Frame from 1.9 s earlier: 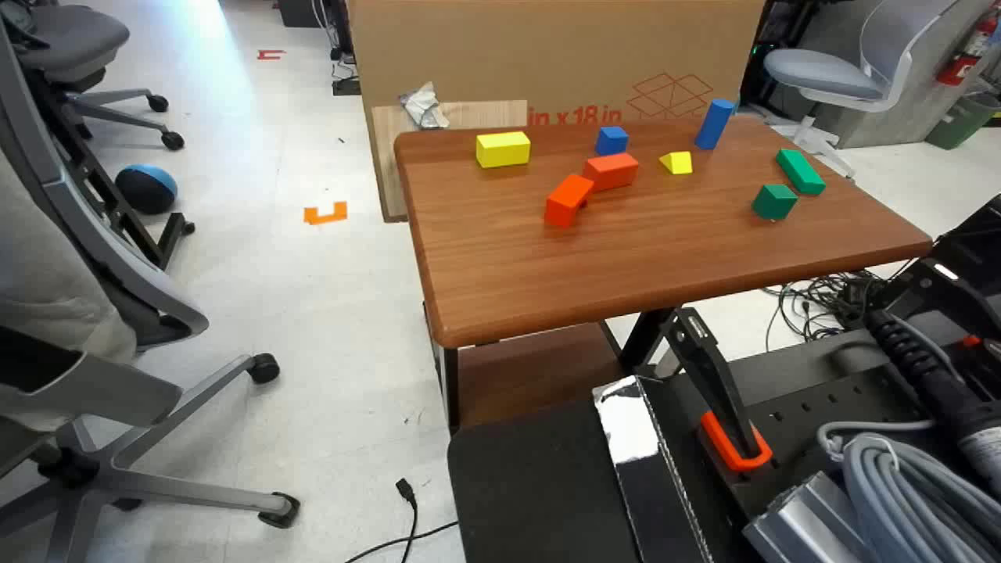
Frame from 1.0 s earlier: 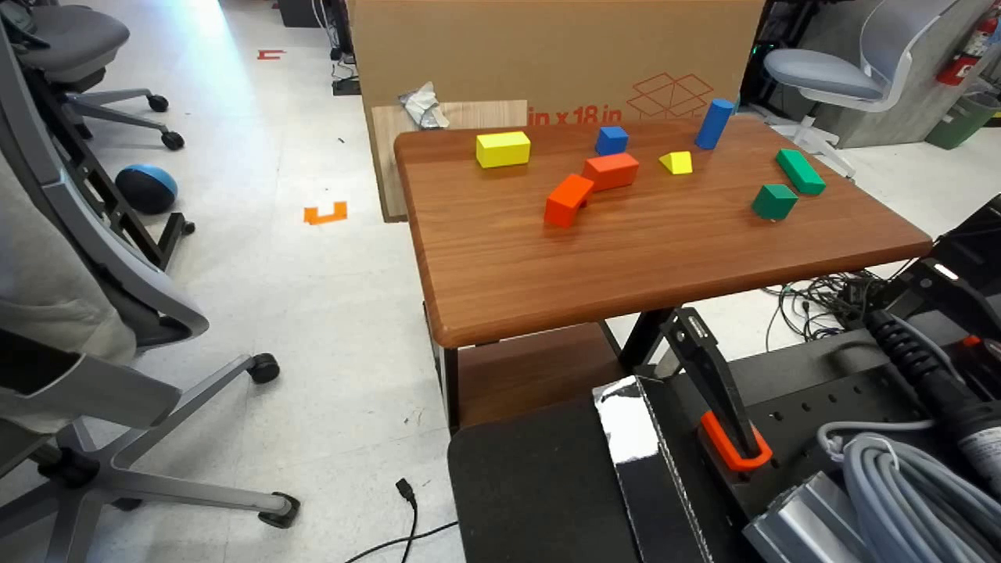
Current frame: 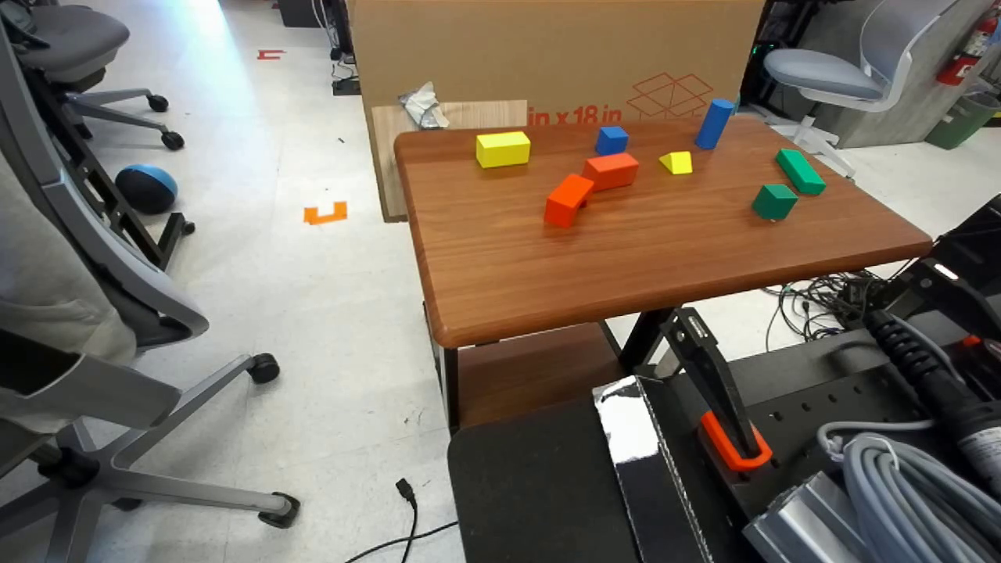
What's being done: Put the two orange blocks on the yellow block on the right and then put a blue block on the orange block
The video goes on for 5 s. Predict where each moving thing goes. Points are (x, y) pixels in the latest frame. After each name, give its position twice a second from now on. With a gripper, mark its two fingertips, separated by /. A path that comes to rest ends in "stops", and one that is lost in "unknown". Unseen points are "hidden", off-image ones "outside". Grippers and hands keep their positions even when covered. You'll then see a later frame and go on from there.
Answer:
orange arch block: (569, 200) (569, 200) (569, 200) (569, 200) (569, 200) (569, 200) (569, 200) (569, 200) (570, 201) (567, 191) (548, 138)
gripper: outside outside outside outside (818, 23)/(749, 45) (716, 81)/(669, 120) (648, 134)/(613, 180) (607, 160)/(579, 206) (581, 181)/(555, 222) (584, 189)/(561, 216) (591, 154)/(550, 161)

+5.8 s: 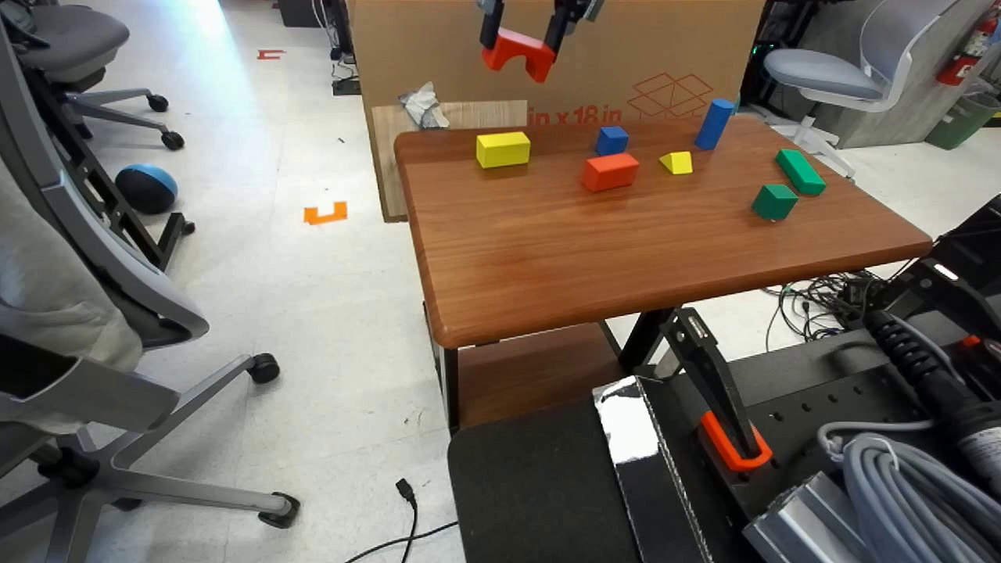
orange arch block: (518, 53) (511, 60) (512, 87) (512, 104) (510, 116) (509, 124) stops
gripper: (544, 62)/(490, 51) (535, 68)/(482, 58) (537, 91)/(488, 87) (531, 107)/(483, 108) (532, 116)/(485, 119) (530, 126)/(483, 129) (528, 125)/(481, 128) (533, 122)/(485, 125) (540, 116)/(471, 122) (577, 117)/(504, 127) (670, 121)/(597, 133)

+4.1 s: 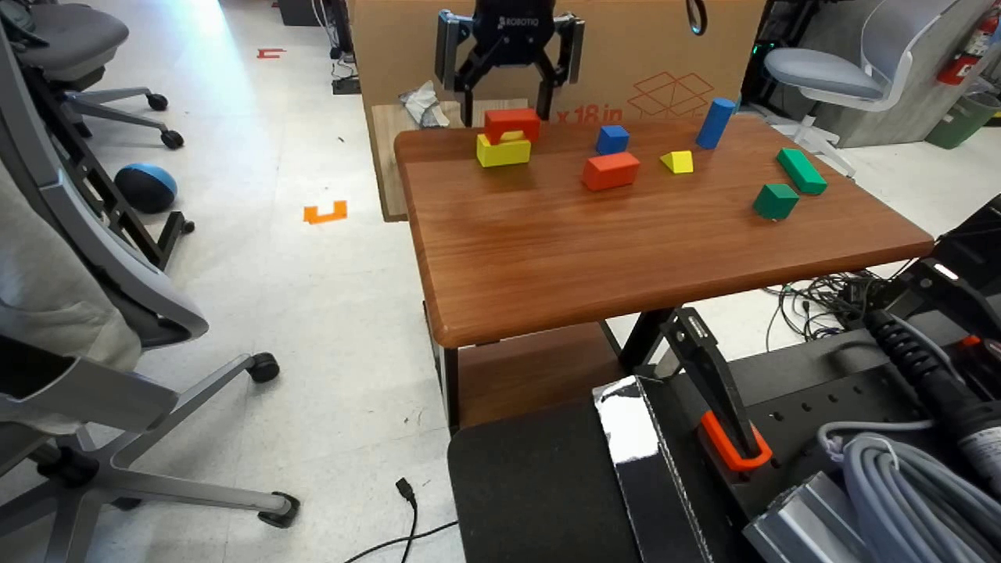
orange rectangular block: (610, 172) (610, 172) (610, 172) (610, 172) (610, 172) (610, 172) (611, 171) (609, 164) (594, 121) (571, 75) (552, 56)
gripper: (538, 120)/(469, 127) (609, 113)/(534, 124) (678, 125)/(608, 137) (677, 139)/(613, 155) (662, 145)/(602, 163) (640, 158)/(581, 173) (634, 165)/(589, 176) (629, 171)/(589, 180) (615, 120)/(567, 120) (593, 68)/(540, 62) (568, 47)/(513, 39)

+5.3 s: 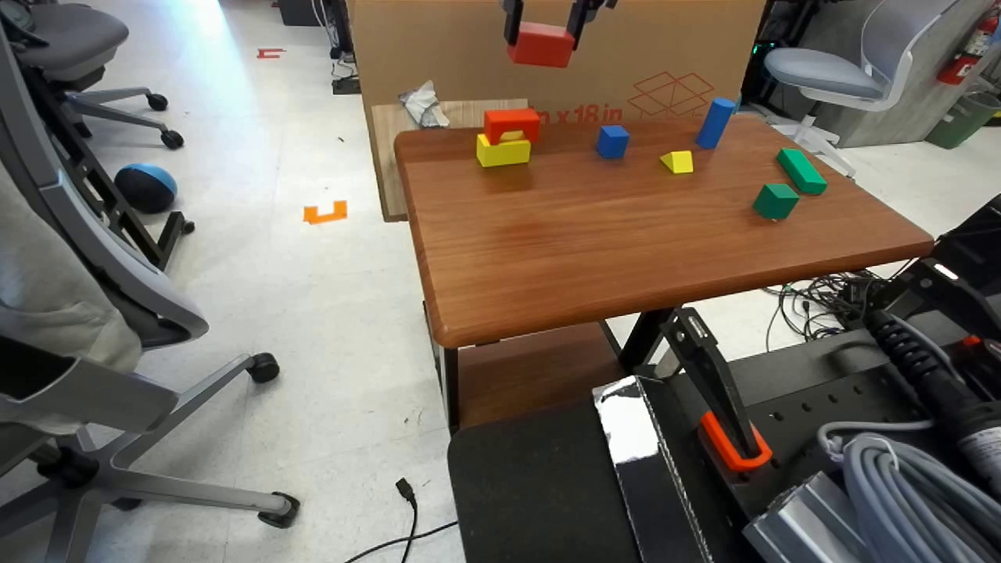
orange rectangular block: (541, 45) (531, 73) (520, 91) (516, 97) stops
gripper: (565, 49)/(513, 45) (554, 75)/(505, 77) (543, 92)/(494, 95) (538, 97)/(490, 100) (549, 92)/(481, 95) (599, 91)/(531, 88) (695, 100)/(635, 97) (696, 108)/(639, 111) (684, 123)/(628, 128) (660, 131)/(602, 133) (644, 139)/(606, 139)

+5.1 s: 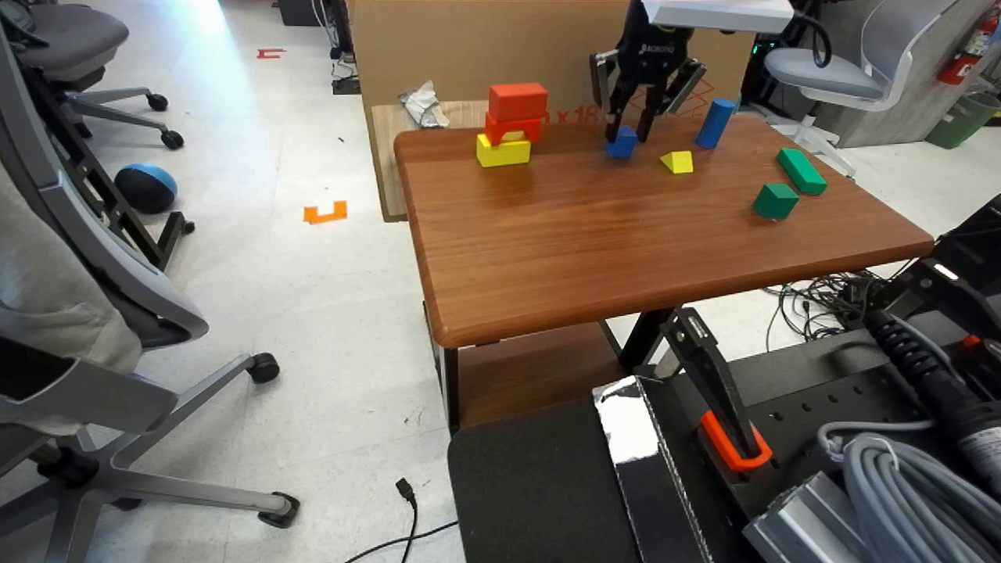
blue cube: (621, 142) (607, 103) (593, 64) (568, 40) (547, 21) (539, 36) (530, 51) (524, 62) (523, 71) stops
gripper: (639, 142)/(610, 143) (631, 129)/(609, 130) (606, 62)/(579, 61) (578, 10)/(548, 7) (563, 17)/(533, 15) (555, 36)/(527, 36) (543, 51)/(516, 52) (538, 60)/(512, 62) (537, 72)/(511, 74) (548, 65)/(494, 71) (629, 55)/(546, 60)

